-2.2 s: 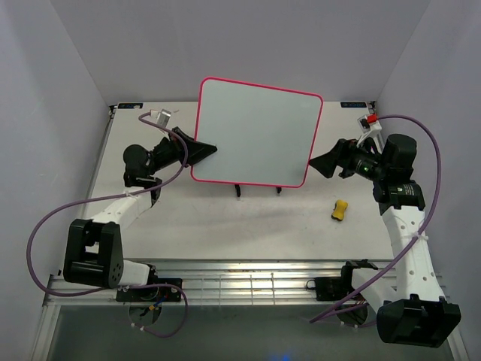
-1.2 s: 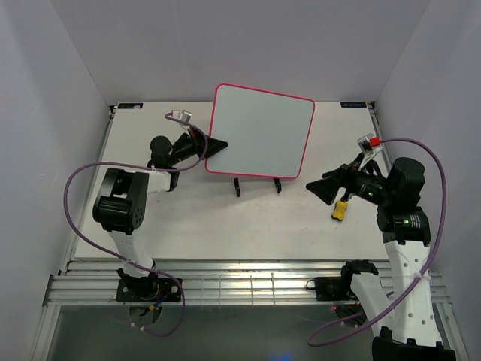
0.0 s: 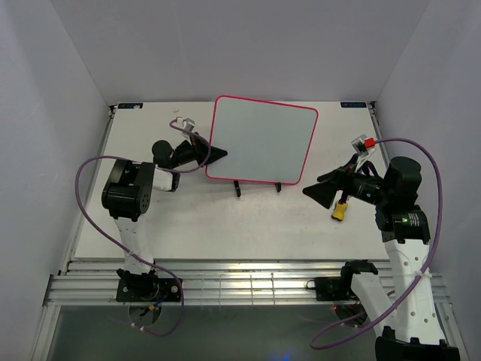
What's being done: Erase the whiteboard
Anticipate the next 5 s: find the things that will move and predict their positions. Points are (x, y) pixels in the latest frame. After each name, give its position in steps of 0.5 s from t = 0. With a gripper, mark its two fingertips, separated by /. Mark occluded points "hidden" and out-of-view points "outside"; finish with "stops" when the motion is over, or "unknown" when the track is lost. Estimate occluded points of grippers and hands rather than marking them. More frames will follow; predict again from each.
pink-framed whiteboard: (260, 141) (258, 144) (253, 147) (247, 147) stops
yellow bone-shaped eraser: (340, 210) (340, 210) (340, 210) (340, 210) (340, 210) (340, 210) (340, 210) (340, 210) (340, 210) (340, 210) (326, 205)
robot's left gripper: (225, 151)/(225, 152) (224, 159)/(224, 159) (221, 163)/(221, 164) (214, 163)/(217, 165) (212, 157)/(222, 166) (199, 148)/(213, 154) (166, 135)/(187, 133) (143, 156)/(166, 146) (145, 192)/(169, 184) (149, 192)/(173, 185) (149, 192)/(174, 185)
robot's right gripper: (304, 188)/(317, 178) (304, 191)/(316, 178) (302, 194)/(314, 180) (302, 194)/(314, 180) (302, 193)/(314, 180) (303, 190)/(316, 178) (313, 177)/(333, 172) (325, 189)/(347, 196) (333, 207)/(349, 212) (336, 209)/(344, 212) (276, 184)/(284, 182)

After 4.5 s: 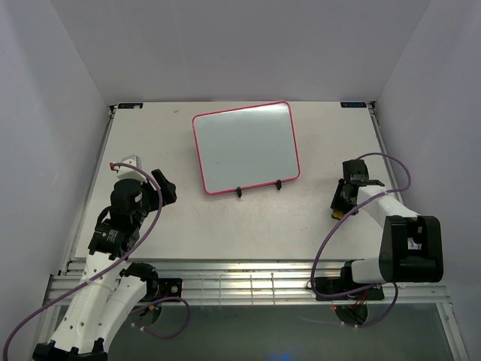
yellow bone-shaped eraser: (340, 210) (326, 205) hidden hidden hidden hidden hidden (252, 169) (301, 206) (321, 220) (321, 220)
robot's left gripper: (149, 192)/(173, 185) (149, 192)/(174, 185) (149, 192)/(173, 185) (149, 192)/(173, 185) (150, 192)/(174, 185) (150, 192)/(174, 185) (150, 190)/(174, 184) (149, 190)/(173, 183) (147, 191)/(171, 184) (144, 187)/(169, 179) (123, 181)/(152, 177)
robot's right gripper: (336, 209)/(343, 212) (268, 179)/(276, 177) (211, 160)/(217, 156) (213, 160)/(219, 156) (227, 160)/(233, 155) (224, 165)/(230, 160) (219, 170)/(225, 166) (252, 173)/(259, 169) (318, 218)/(326, 218) (312, 209)/(331, 210) (342, 183)/(372, 185)

